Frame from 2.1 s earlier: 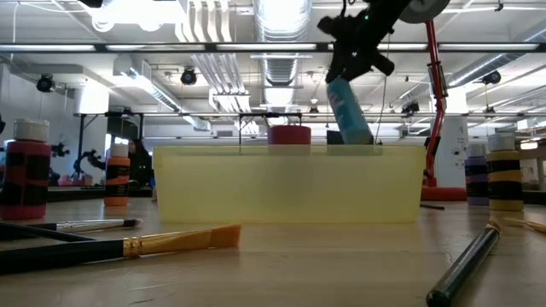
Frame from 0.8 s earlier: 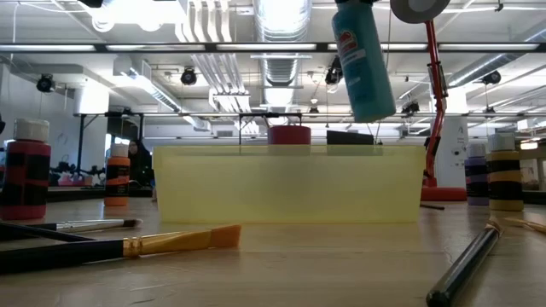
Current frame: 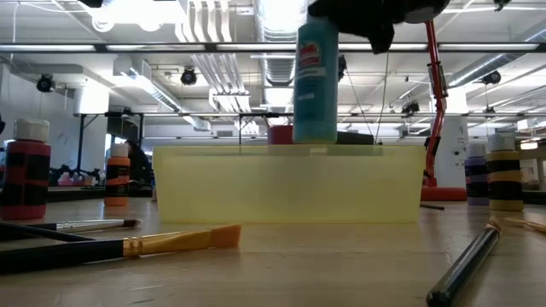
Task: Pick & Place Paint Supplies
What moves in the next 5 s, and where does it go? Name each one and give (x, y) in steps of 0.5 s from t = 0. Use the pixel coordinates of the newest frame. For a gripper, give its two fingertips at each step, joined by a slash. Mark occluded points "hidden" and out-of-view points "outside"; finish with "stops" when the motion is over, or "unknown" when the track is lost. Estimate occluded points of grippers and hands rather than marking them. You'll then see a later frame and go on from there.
teal paint bottle: (317, 75) (317, 110) (317, 145) (316, 154) stops
robot's right gripper: (312, 15)/(314, 24) (324, 69)/(326, 74) (309, 90)/(311, 94) (306, 98)/(309, 102) (307, 103)/(312, 109) (308, 86)/(315, 96) (344, 57)/(348, 73) (391, 78)/(395, 88) (462, 113)/(473, 115) (468, 123)/(483, 123) (471, 131)/(492, 130)

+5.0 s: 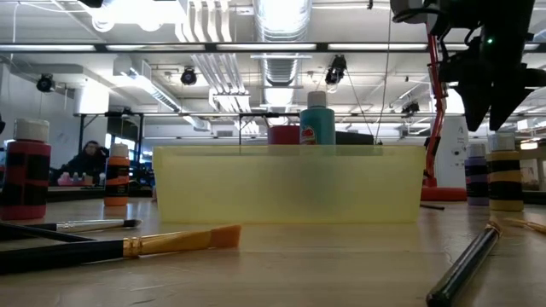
purple paint bottle with black tape: (478, 175) (478, 175) (478, 175) (479, 175) (481, 174) (481, 173) (478, 171) (468, 162) (416, 105) (380, 90) (369, 116)
robot's right gripper: (471, 131)/(492, 130) (463, 133)/(484, 134) (463, 148)/(486, 146) (469, 161)/(484, 157) (469, 160)/(478, 158) (468, 161)/(482, 158) (476, 159)/(484, 157) (459, 147)/(466, 146) (413, 89)/(418, 93) (381, 48)/(384, 58) (370, 100)/(373, 105)

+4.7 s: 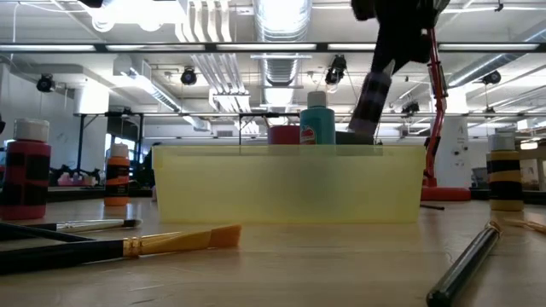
purple paint bottle with black tape: (372, 99) (367, 127) (362, 154) (360, 161) (358, 168) (356, 171) stops
robot's right gripper: (375, 75)/(378, 82) (370, 111)/(372, 115) (360, 130)/(362, 132) (352, 137)/(355, 139) (353, 141)/(356, 143) (353, 141)/(357, 143) (355, 141)/(358, 143) (346, 104)/(348, 106) (374, 68)/(374, 70) (407, 41)/(408, 42) (441, 35)/(441, 35)

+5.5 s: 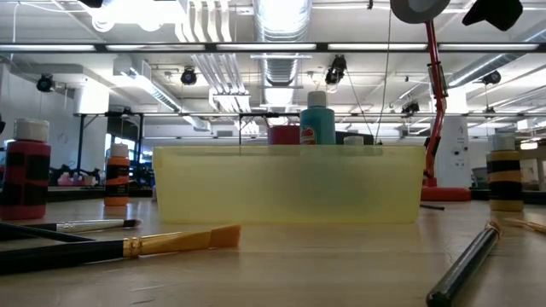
robot's left gripper: outside outside outside outside outside (148, 7)/(144, 3) (137, 29)/(132, 25) (111, 35)/(105, 32) (97, 57)/(75, 46) (55, 94)/(18, 81) (22, 117)/outside
robot's right gripper: (464, 24)/(464, 24) (474, 41)/(474, 41) (481, 72)/(481, 73) (478, 73)/(478, 73) (498, 48)/(498, 48) (495, 50)/(495, 50) stops

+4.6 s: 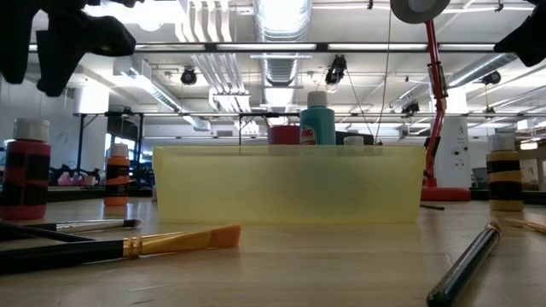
thin black paintbrush: (27, 230) (27, 230) (27, 230) (27, 230) (22, 229) (17, 228) (12, 227) hidden hidden hidden hidden
robot's left gripper: (51, 99)/(11, 88) (17, 118)/outside outside outside outside outside outside outside outside outside (150, 5)/(150, 4)
robot's right gripper: (494, 50)/(494, 50) (494, 50)/(494, 50) (494, 50)/(494, 50) (494, 50)/(494, 51) (494, 50)/(494, 50) (494, 50)/(494, 50) (494, 50)/(494, 50) (494, 50)/(494, 50) (494, 50)/(494, 50) outside outside

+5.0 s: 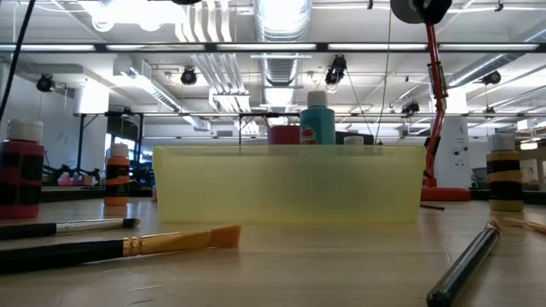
thin black paintbrush: hidden (269, 35) hidden hidden hidden hidden hidden (375, 20) (340, 36) (296, 57) (276, 92)
robot's left gripper: (150, 5)/(150, 4) (206, 58)/(206, 58) outside outside outside outside outside outside outside outside outside
robot's right gripper: outside outside outside outside outside outside outside outside (309, 3)/(309, 4) (284, 35)/(284, 35) (267, 67)/(267, 67)

